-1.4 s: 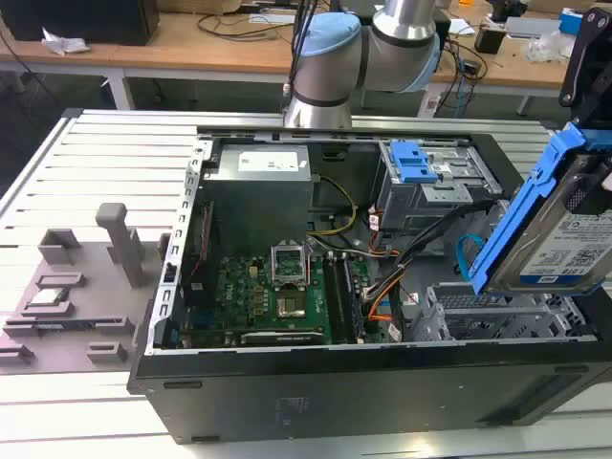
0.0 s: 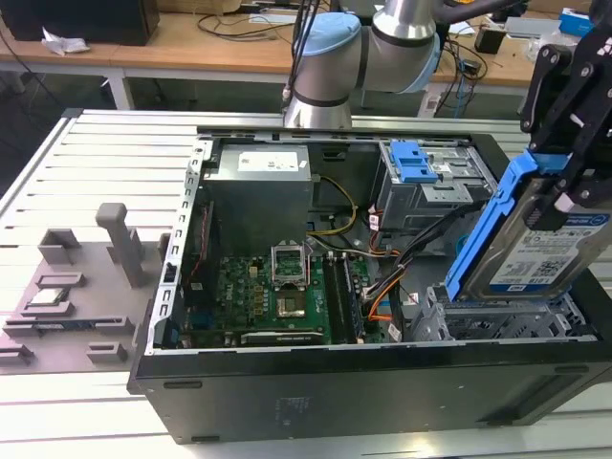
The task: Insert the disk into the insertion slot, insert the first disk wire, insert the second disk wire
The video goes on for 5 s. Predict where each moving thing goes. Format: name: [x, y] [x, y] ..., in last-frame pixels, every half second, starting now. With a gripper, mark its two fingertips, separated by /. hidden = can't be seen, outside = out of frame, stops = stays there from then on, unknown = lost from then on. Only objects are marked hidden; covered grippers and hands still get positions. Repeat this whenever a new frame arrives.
hard disk in blue caddy: [533, 230] [528, 235] [524, 239] [519, 243] [514, 250] [509, 258] [505, 265] [496, 279] [486, 296] [476, 313] [469, 326]
black robot gripper: [544, 227]/[539, 218] [537, 231]/[532, 222] [530, 234]/[526, 226] [523, 238]/[519, 230] [517, 247]/[512, 238] [510, 255]/[507, 246] [505, 262]/[501, 253] [502, 264]/[497, 254] [501, 265]/[493, 252] [499, 267]/[490, 251] [497, 267]/[487, 251]

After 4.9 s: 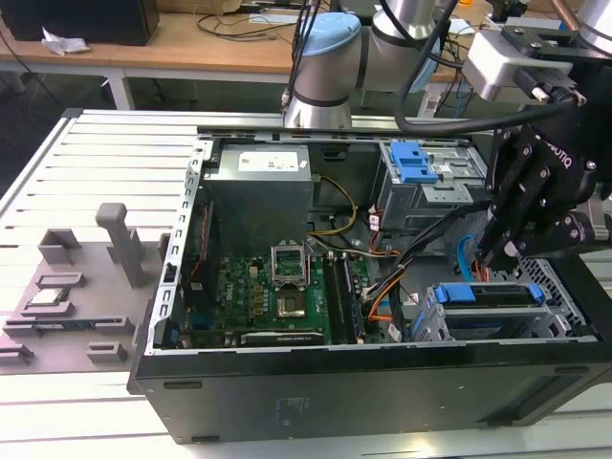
black robot gripper: [497, 268]/[487, 251] [496, 266]/[487, 252] [496, 265]/[488, 253] [495, 264]/[488, 254] [497, 264]/[492, 256] [503, 263]/[499, 255] [514, 249]/[510, 242] [514, 239]/[510, 233] [512, 241]/[508, 234] [514, 248]/[509, 240] [514, 251]/[507, 239]

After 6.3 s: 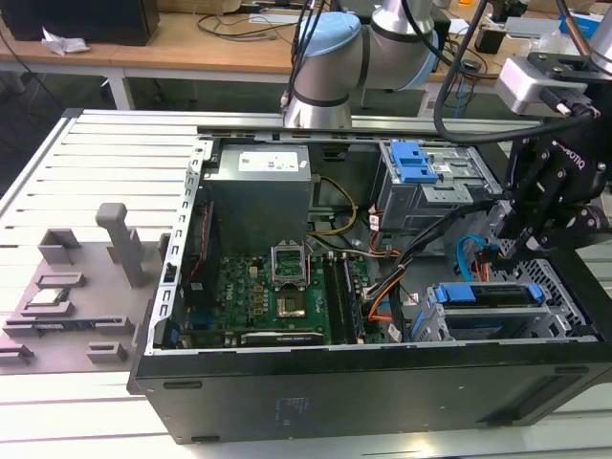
black robot gripper: [515, 261]/[504, 236] [513, 266]/[502, 242] [511, 271]/[500, 249] [508, 275]/[498, 255] [505, 273]/[498, 260] [503, 272]/[500, 265] [506, 277]/[502, 270] [508, 282]/[504, 276] [511, 285]/[507, 279] stops

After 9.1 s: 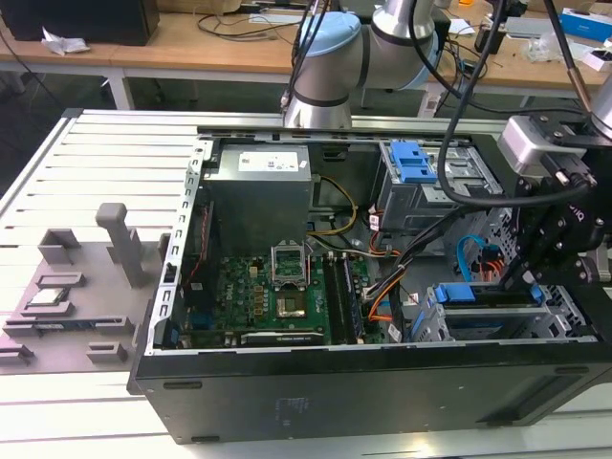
black robot gripper: [514, 291]/[510, 285] [514, 291]/[510, 285] [516, 286]/[512, 280] [521, 273]/[517, 267] [527, 260]/[523, 253] [532, 250]/[527, 242] [533, 252]/[526, 240] [534, 254]/[526, 238] [532, 255]/[523, 237] [525, 255]/[515, 237] [513, 254]/[503, 237]

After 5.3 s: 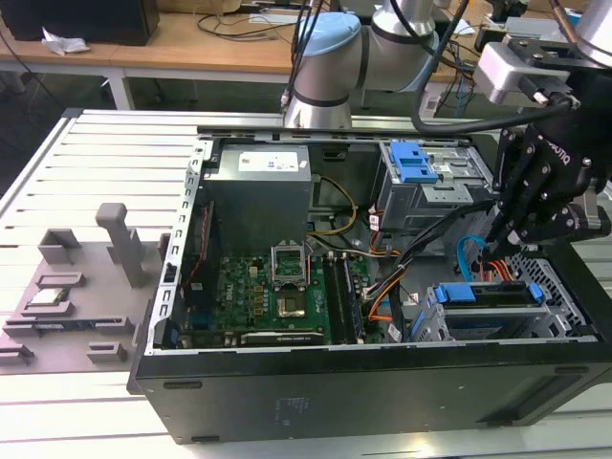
black robot gripper: [499, 257]/[491, 240] [492, 260]/[484, 243] [489, 262]/[481, 244] [488, 264]/[481, 249] [485, 268]/[479, 259] [484, 269]/[479, 261] [484, 269]/[479, 262] [485, 272]/[480, 265] [488, 277]/[483, 270] [492, 283]/[488, 276] [498, 287]/[494, 280]

